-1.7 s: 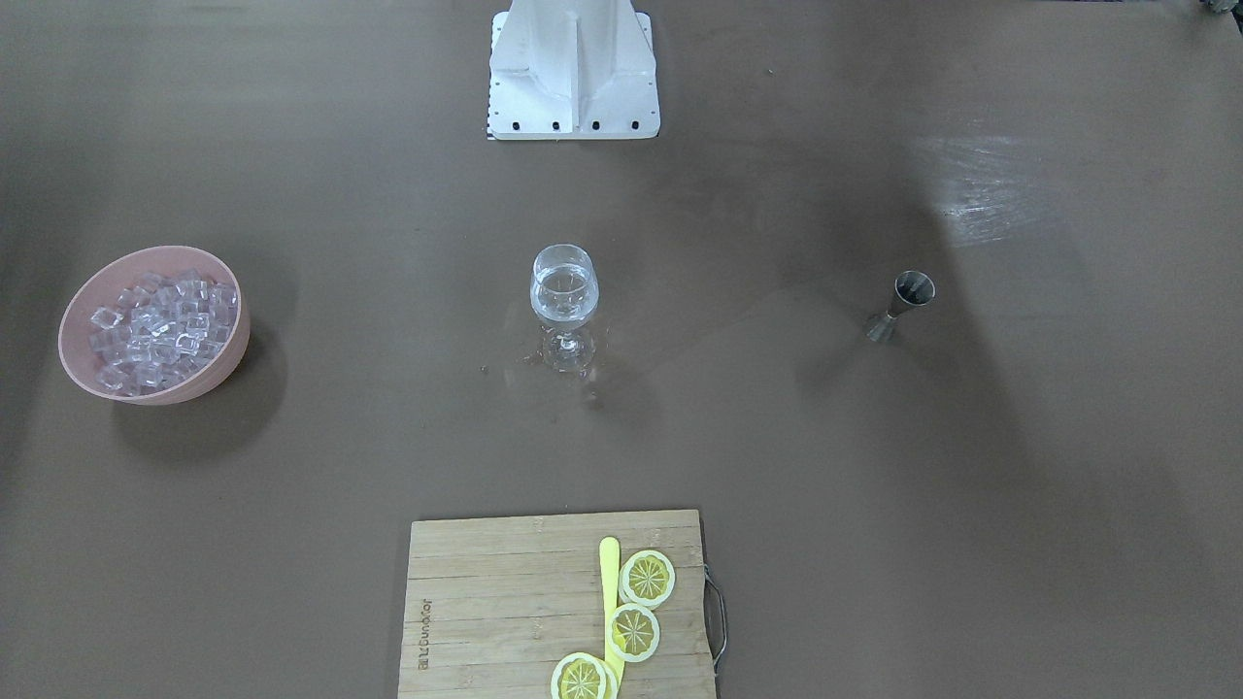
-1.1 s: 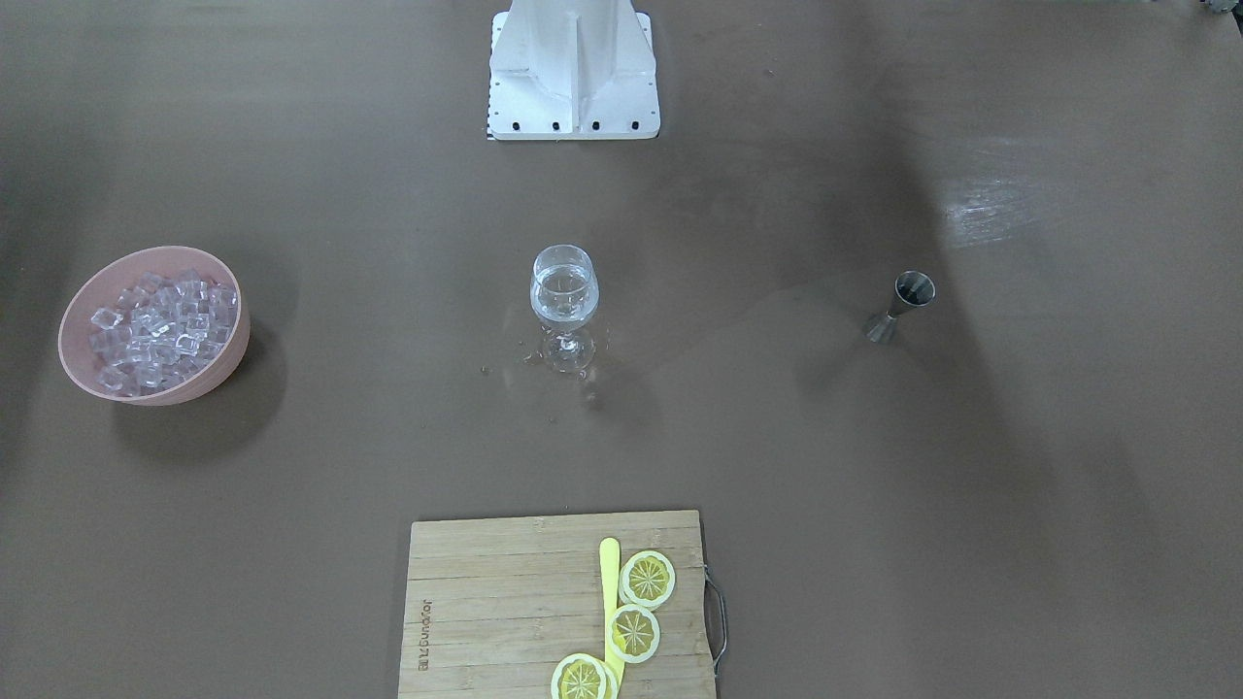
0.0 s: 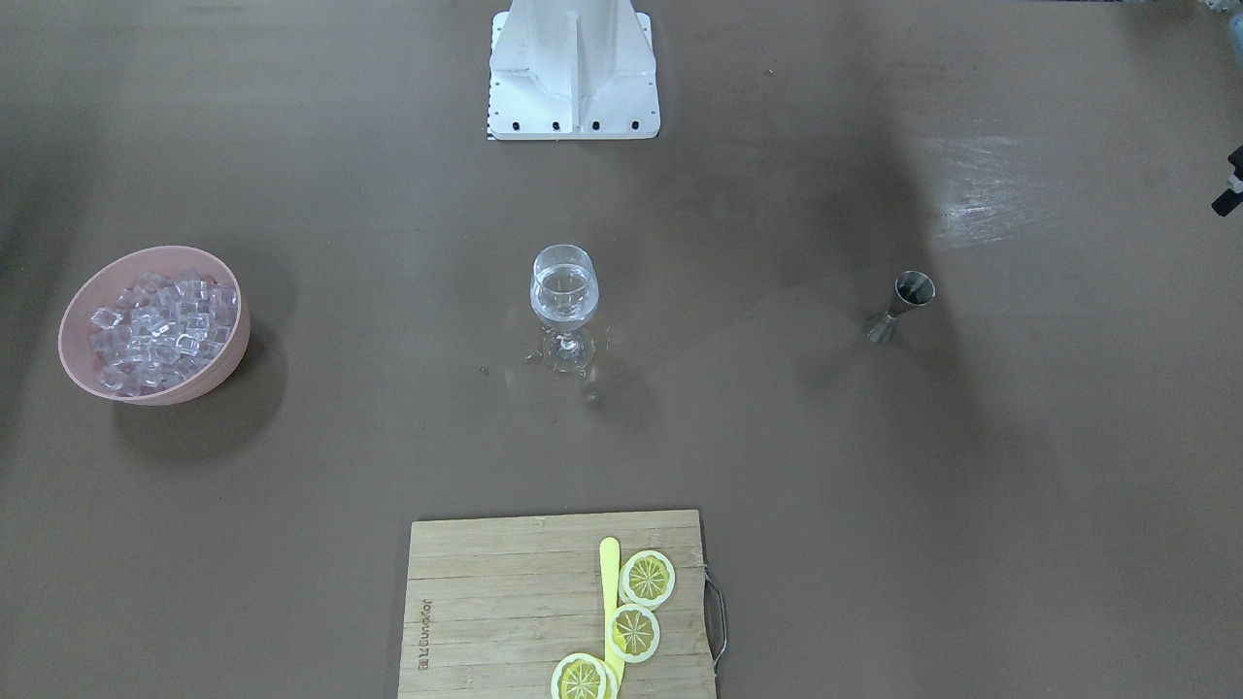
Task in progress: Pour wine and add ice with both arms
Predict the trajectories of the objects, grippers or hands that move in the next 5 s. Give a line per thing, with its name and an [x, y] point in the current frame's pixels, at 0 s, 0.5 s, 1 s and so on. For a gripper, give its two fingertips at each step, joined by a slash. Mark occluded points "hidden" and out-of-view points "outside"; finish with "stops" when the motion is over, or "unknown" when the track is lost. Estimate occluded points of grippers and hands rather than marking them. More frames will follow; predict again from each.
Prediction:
steel jigger: [903, 305] [903, 305] [903, 305] [903, 305] [903, 305] [903, 305] [903, 305] [903, 305] [903, 305] [879, 301] [844, 297]
robot's left gripper: outside/[1223, 204] outside/[1189, 178] [1163, 265]/[1097, 226] [1076, 285]/[1013, 247] [1026, 286]/[966, 250] [1015, 291]/[953, 254] [964, 308]/[905, 272] [939, 316]/[883, 279] [921, 331]/[867, 294] [893, 323]/[873, 310] [867, 315]/[854, 305]

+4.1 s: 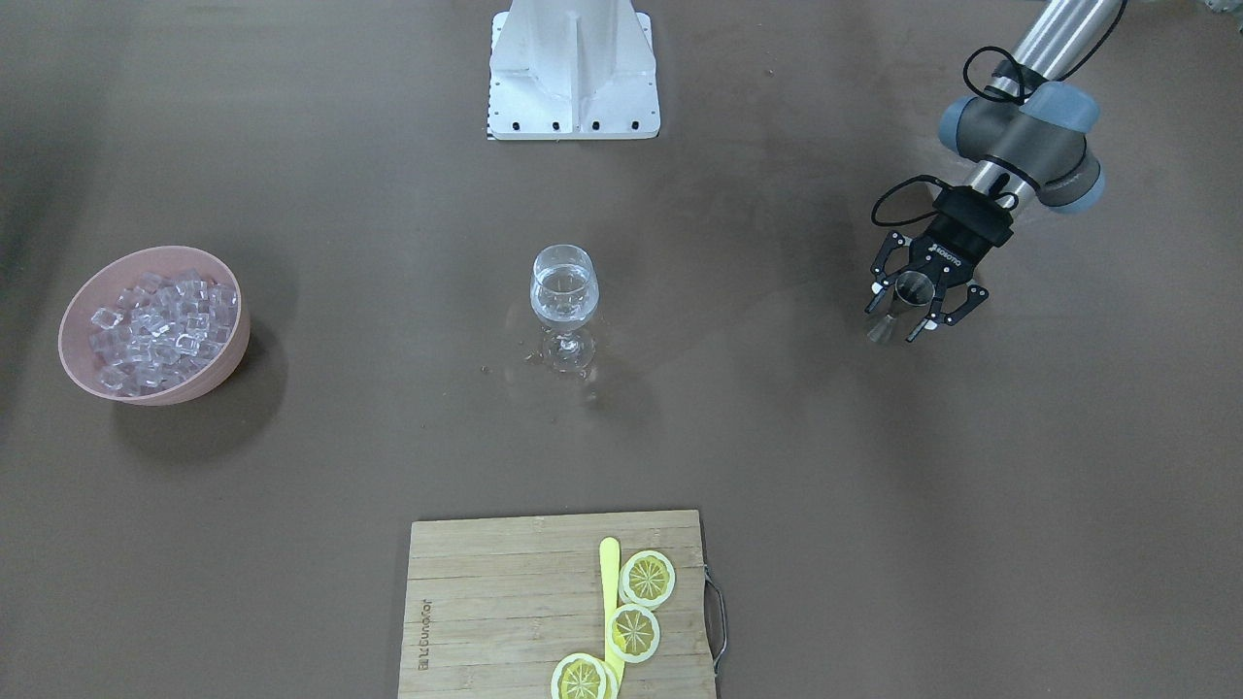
steel jigger: [903, 305] [869, 300] [834, 295] [768, 293] [681, 293] [665, 296] [649, 298] [640, 303] [635, 309] [630, 316] [617, 308]
robot's left gripper: [917, 332]/[864, 295] [889, 321]/[875, 311] [856, 316]/[843, 305] [743, 321]/[730, 308] [672, 325]/[660, 312] [658, 332]/[647, 318] [651, 336]/[641, 324] [626, 336]/[619, 326] [622, 341]/[618, 334] [619, 340]/[619, 335] [606, 331]/[608, 328]

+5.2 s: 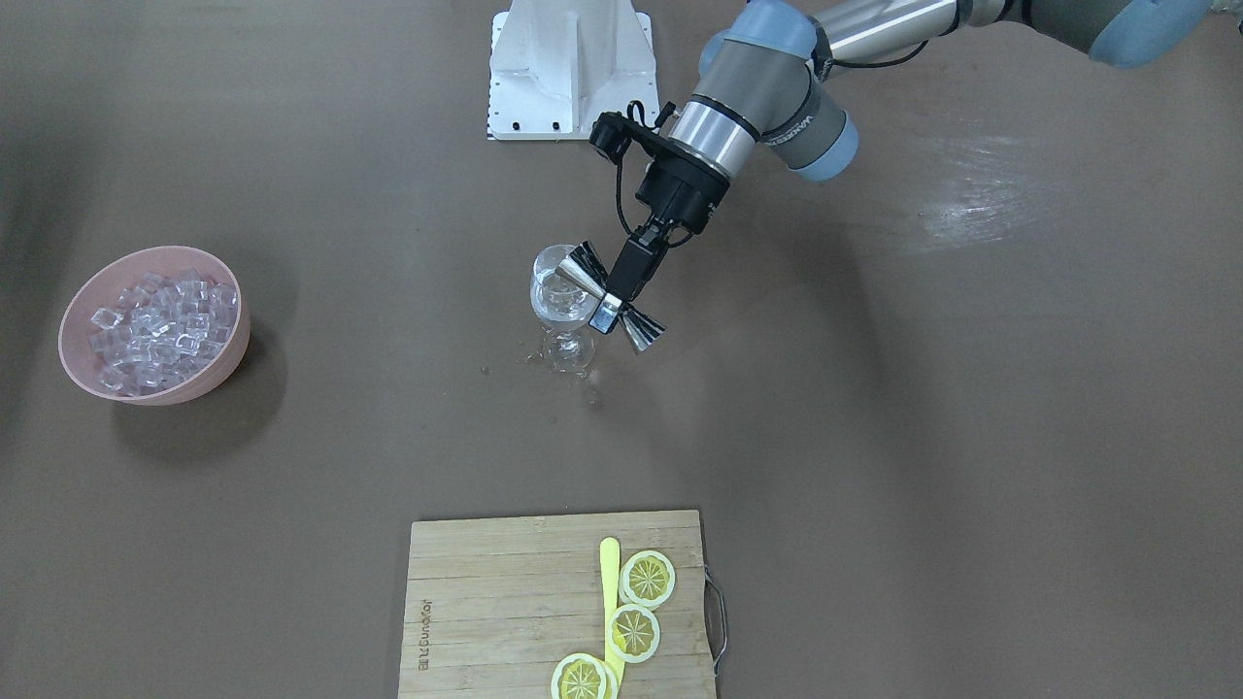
steel jigger: [610, 303] [610, 304] [611, 300] [614, 292] [721, 348] [833, 408] [913, 440] [959, 444] [1005, 447] [1026, 445] [1018, 441]
robot's left gripper: [599, 325]/[603, 324] [600, 326]/[605, 326] [600, 329]/[607, 330] [599, 319]/[605, 321] [701, 362]/[693, 358] [893, 469]/[873, 462] [1011, 492]/[991, 487] [1056, 479]/[1038, 476] [1031, 471]/[1013, 469] [1020, 467]/[1002, 465] [1030, 458]/[967, 447]

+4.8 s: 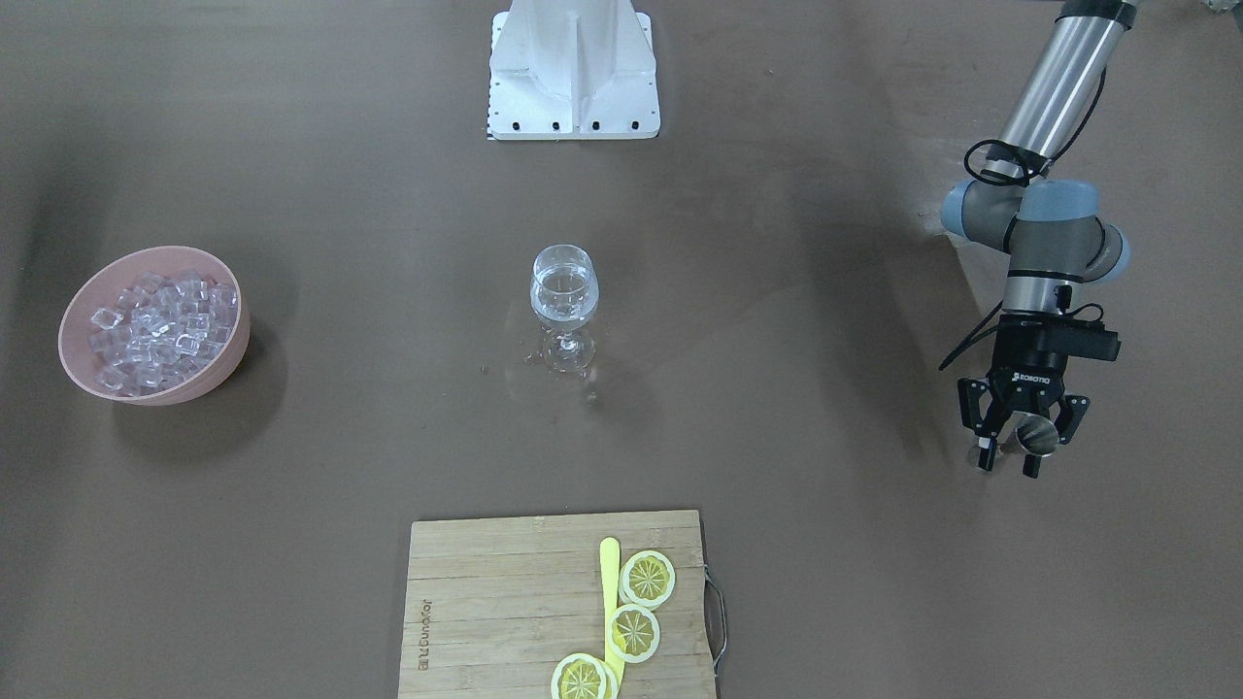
clear ice cube: [150, 317] [150, 317] [150, 317] [150, 317] [150, 317] [150, 317] [150, 315] [153, 310] [155, 305] [348, 282] [534, 261]
robot's left gripper: [1024, 464]/[983, 457] [1043, 434]/[971, 419] [1066, 387]/[999, 370] [1176, 385]/[1116, 372] outside/[1195, 385] stops
robot's right gripper: outside outside outside outside [5, 334]/outside [164, 309]/[86, 330] [186, 306]/[123, 322] [168, 313]/[150, 317] [171, 297]/[152, 302] [342, 256]/[321, 261] [544, 247]/[524, 251]

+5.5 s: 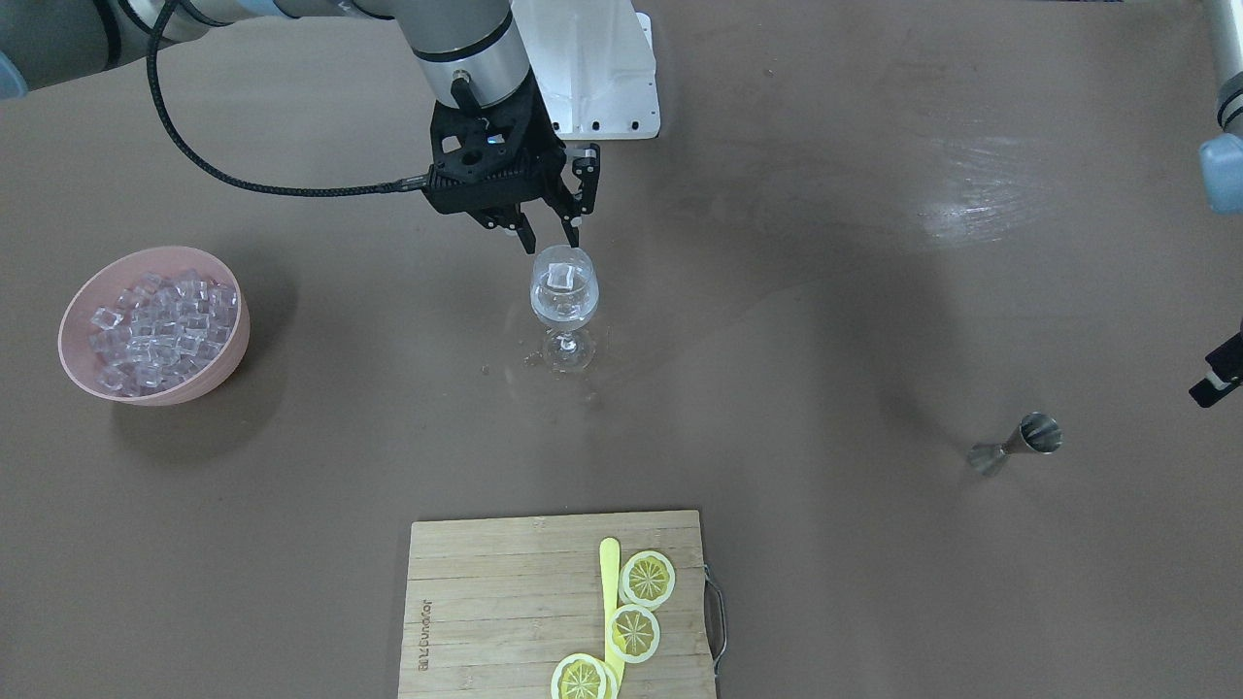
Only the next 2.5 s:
robot's left gripper: outside/[1200, 388] outside/[1200, 389] outside/[1213, 392] outside/[1241, 373] outside outside
robot's right gripper: [574, 242]/[538, 247] [519, 232]/[433, 247] [184, 316]/[84, 338] outside outside outside

